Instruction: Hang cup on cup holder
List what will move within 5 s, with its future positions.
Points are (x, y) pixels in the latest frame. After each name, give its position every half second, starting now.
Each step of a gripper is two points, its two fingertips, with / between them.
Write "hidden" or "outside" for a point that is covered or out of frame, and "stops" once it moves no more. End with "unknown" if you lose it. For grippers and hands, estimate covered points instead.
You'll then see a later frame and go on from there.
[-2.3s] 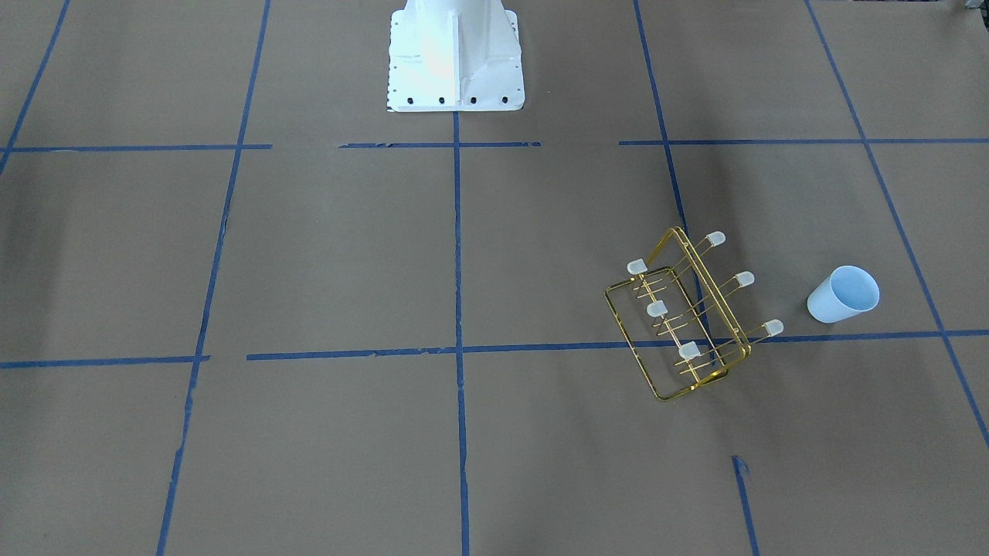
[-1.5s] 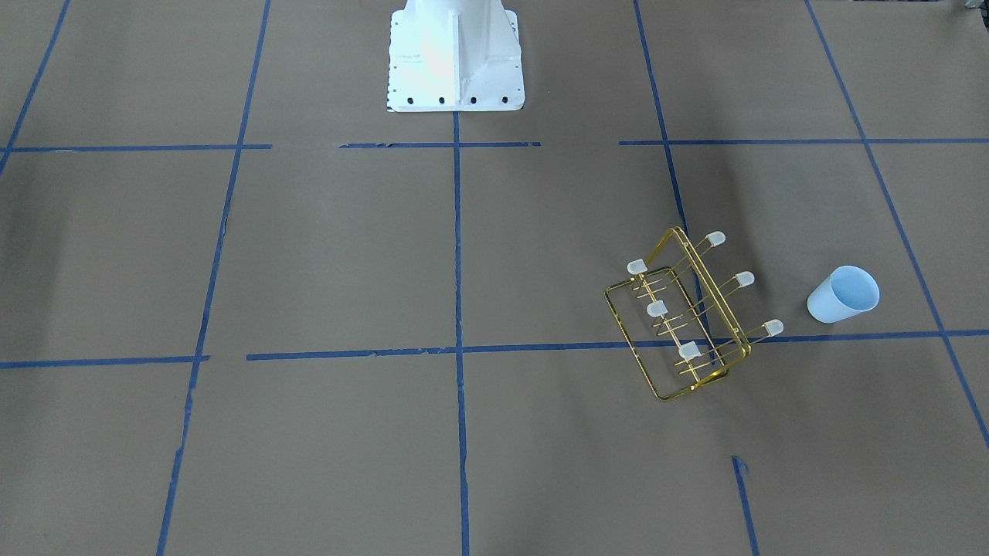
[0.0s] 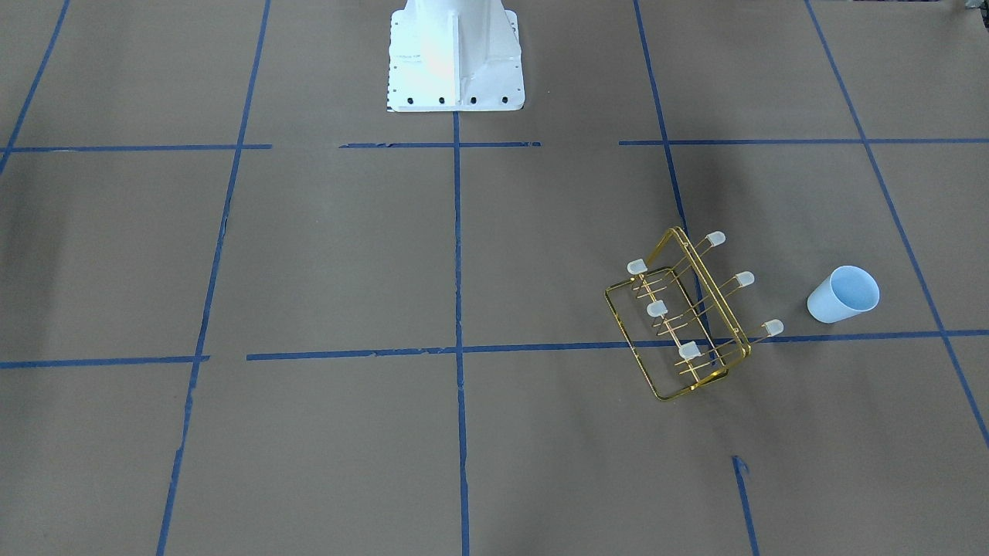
robot's left gripper: outside outside/(956, 242) (975, 255)/(920, 251) (972, 260)/(917, 256) (968, 269)/(910, 265) (956, 282)/(895, 280) (928, 284)/(867, 286) (890, 273)/(834, 277) (868, 256)/(817, 262) stops

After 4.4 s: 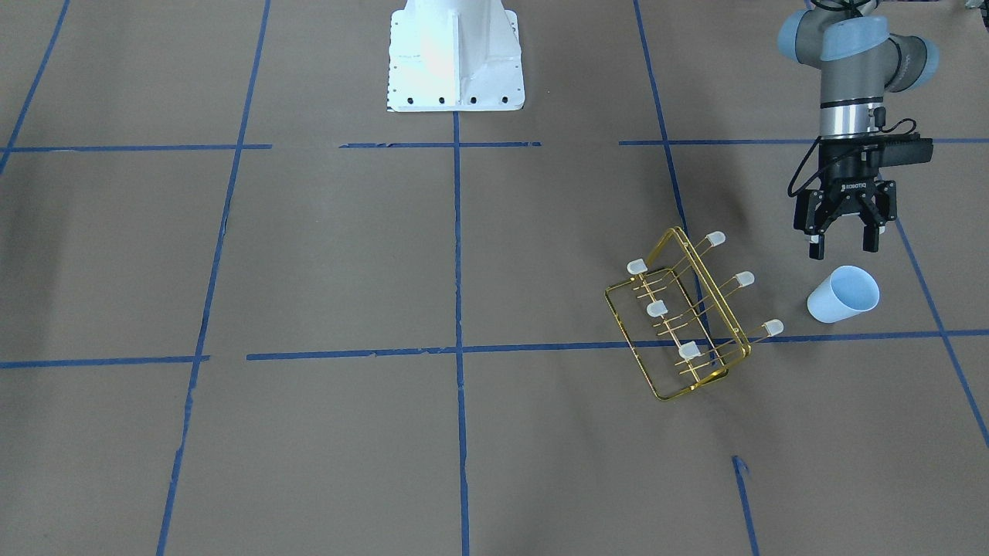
robot's left gripper: (870, 252)/(819, 260) (873, 255)/(821, 263) (867, 262)/(817, 270) (856, 271)/(807, 277) (854, 275)/(805, 281) (858, 282)/(809, 289) (864, 295)/(816, 304) (861, 302)/(813, 311) (861, 305)/(813, 314) (860, 310)/(813, 319) (857, 312)/(812, 321)

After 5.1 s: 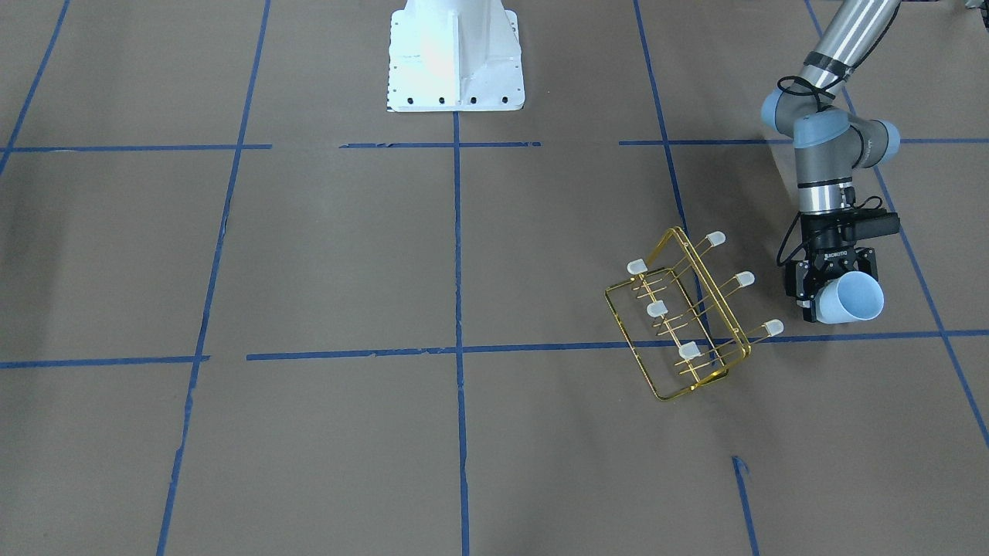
light blue cup: (850, 298) (852, 299) (857, 300) (864, 284) (869, 254) (874, 225) (862, 214) (847, 205) (828, 201) (817, 194) (806, 187)
robot's left gripper: (857, 312)/(812, 321) (853, 316)/(818, 324) (860, 319)/(827, 326) (860, 318)/(826, 324) (870, 291)/(835, 293) (873, 256)/(834, 258) (894, 244)/(844, 253) (890, 227)/(837, 241) (873, 220)/(827, 236) (858, 213)/(822, 230) (847, 196)/(831, 215)

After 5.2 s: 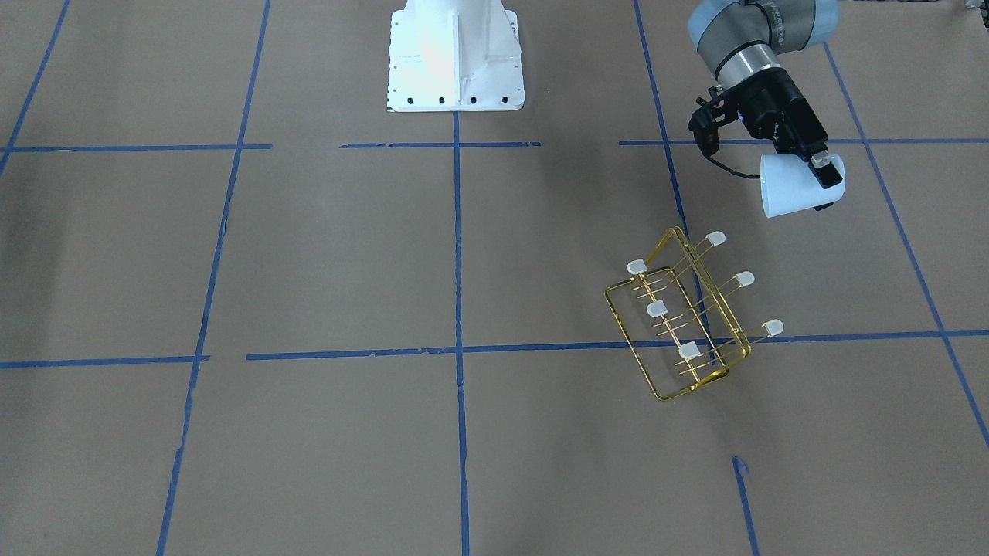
light blue cup: (800, 184) (788, 183) (775, 183) (763, 185) (756, 197) (749, 203) (742, 209) (735, 215) (728, 221) (720, 228) (711, 235)
robot's left gripper: (835, 189)/(828, 208) (823, 180)/(827, 199) (809, 178)/(825, 195) (779, 186)/(803, 199) (770, 200)/(795, 211) (763, 203)/(792, 212) (753, 210)/(783, 218) (745, 218)/(775, 225) (736, 225)/(767, 231) (720, 236)/(751, 242) (714, 242)/(745, 247)

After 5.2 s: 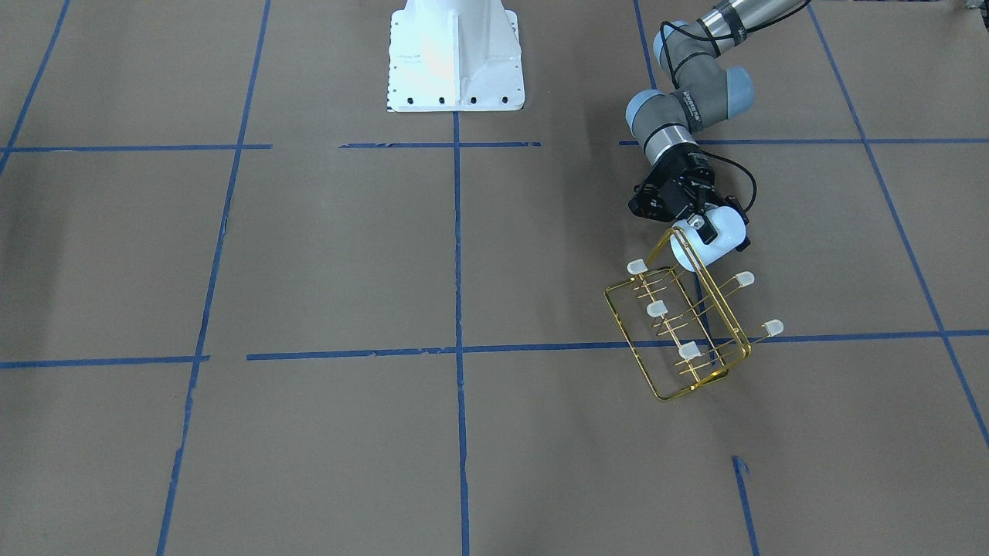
robot's left gripper: (714, 242)/(744, 248) (706, 238)/(747, 246) (709, 233)/(752, 242) (745, 210)/(786, 221) (800, 173)/(829, 196) (854, 141)/(849, 184) (887, 131)/(839, 179) (881, 155)/(812, 185) (861, 206)/(789, 202) (860, 230)/(798, 208) (914, 252)/(847, 232)

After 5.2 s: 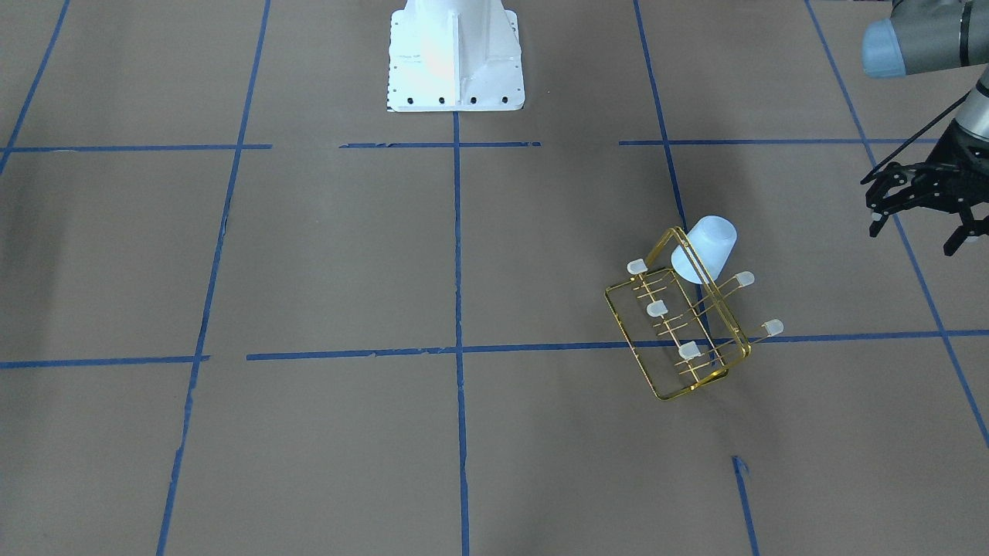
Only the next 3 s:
robot's left gripper: (946, 251)/(876, 234) outside/(931, 220) outside outside outside outside outside

